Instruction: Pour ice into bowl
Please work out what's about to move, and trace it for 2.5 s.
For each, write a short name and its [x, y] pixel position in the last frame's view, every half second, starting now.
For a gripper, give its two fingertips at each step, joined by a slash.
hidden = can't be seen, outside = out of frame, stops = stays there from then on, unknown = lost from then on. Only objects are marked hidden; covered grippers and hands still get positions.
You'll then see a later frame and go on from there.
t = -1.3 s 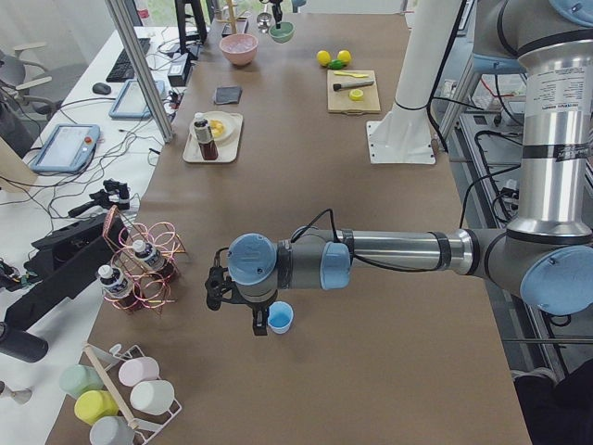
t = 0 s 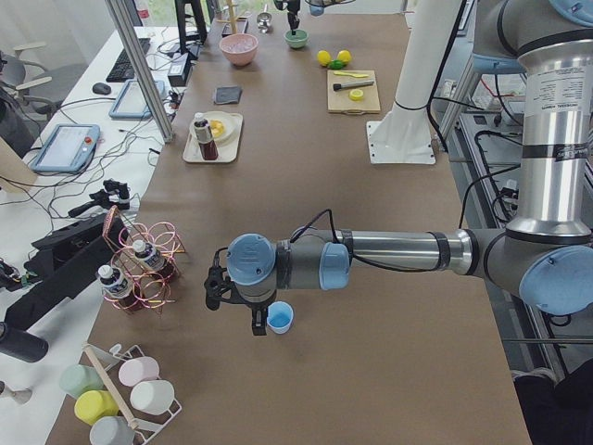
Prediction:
robot's right gripper: [294, 39]/[293, 38] [293, 38]/[290, 34] [286, 27]/[282, 21] [280, 17]/[279, 10] [276, 14]/[277, 6] [282, 14]/[284, 6]

